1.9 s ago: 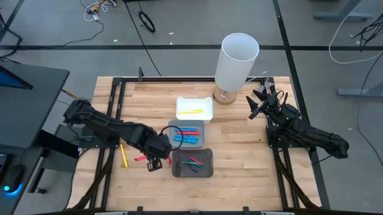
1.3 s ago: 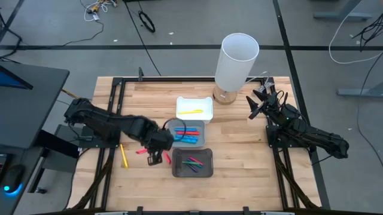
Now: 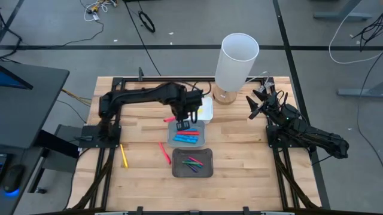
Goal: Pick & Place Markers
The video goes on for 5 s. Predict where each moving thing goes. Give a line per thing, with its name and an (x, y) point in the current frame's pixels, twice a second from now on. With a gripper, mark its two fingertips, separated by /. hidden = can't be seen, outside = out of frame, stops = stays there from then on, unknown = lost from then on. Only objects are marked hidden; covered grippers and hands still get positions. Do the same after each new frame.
pink marker: (176, 118) (182, 115) (187, 111) (192, 109) (191, 112) (191, 115) (191, 118) stops
robot's left gripper: (184, 116)/(184, 117) (191, 109)/(191, 110) (193, 109)/(193, 110) (199, 110)/(199, 111) (197, 113)/(197, 114) (197, 115)/(197, 116) (196, 113)/(196, 119) (197, 111)/(196, 120) (196, 106)/(197, 116) (192, 110)/(193, 119) (190, 117)/(191, 127)

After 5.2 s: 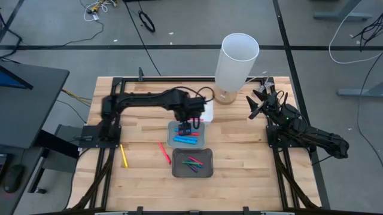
robot's left gripper: (186, 117)/(187, 127) (167, 120)/(169, 129) (156, 124)/(159, 133) (152, 129)/(154, 138) (156, 128)/(153, 138) (162, 132)/(154, 139) (162, 137)/(154, 143) (162, 141)/(154, 147) (163, 145)/(155, 151) (164, 149)/(156, 154) (160, 150)/(153, 154)

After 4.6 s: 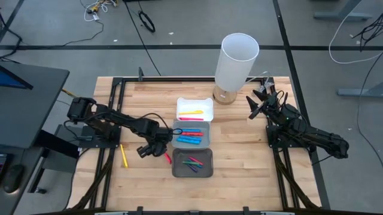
pink marker: (165, 153) (164, 153) (163, 153) (163, 153) (162, 152) (158, 148) (158, 146) (160, 148) (168, 149) (184, 144) (193, 128)
robot's left gripper: (164, 149)/(156, 154) (159, 150)/(153, 154) (161, 150)/(156, 154) (160, 151)/(159, 152) (160, 148)/(159, 148) (155, 144)/(154, 145) (154, 140)/(153, 141) (156, 142)/(155, 143) (161, 144)/(160, 145) (179, 141)/(178, 142) (187, 124)/(187, 125)

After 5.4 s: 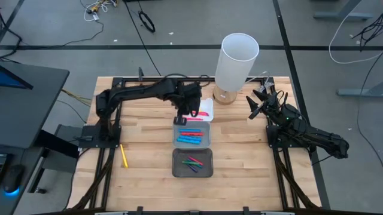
pink marker: (196, 113) (196, 100) (196, 103) (196, 107) (195, 109) stops
robot's left gripper: (189, 112)/(189, 113) (190, 101)/(189, 101) (191, 104)/(191, 105) (191, 108)/(191, 109) (189, 110)/(189, 111) (189, 110)/(189, 112) (189, 107)/(190, 113) (191, 106)/(191, 113) (191, 105)/(191, 113) (181, 116)/(182, 124) (174, 127)/(174, 135)

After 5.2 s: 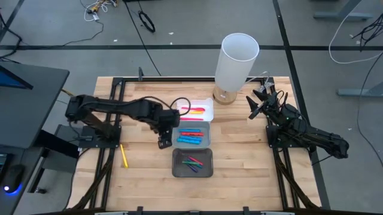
yellow marker: (124, 156) (124, 156) (124, 156) (124, 156) (124, 156) (124, 156) (124, 156) (126, 156) (129, 153) (130, 150) hidden
robot's left gripper: (168, 130)/(170, 139) (151, 141)/(157, 146) (134, 151)/(142, 154) (124, 157)/(133, 158) (122, 157)/(131, 156) (117, 158)/(125, 158) (122, 158)/(128, 157) (126, 157)/(127, 157) (130, 155)/(132, 155) (132, 148)/(133, 149) (135, 148)/(136, 149)

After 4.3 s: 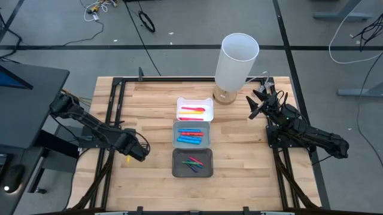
yellow marker: (130, 150) hidden hidden hidden hidden (177, 128) (180, 119) (187, 104) (190, 105) (192, 108) (192, 111)
robot's left gripper: (130, 150)/(132, 151) (132, 147)/(134, 148) (136, 150)/(137, 151) (146, 156)/(146, 157) (163, 156)/(163, 158) (170, 142)/(170, 143) (173, 115)/(173, 117) (181, 104)/(181, 105) (191, 102)/(191, 103) (193, 107)/(193, 108) (191, 113)/(191, 114)

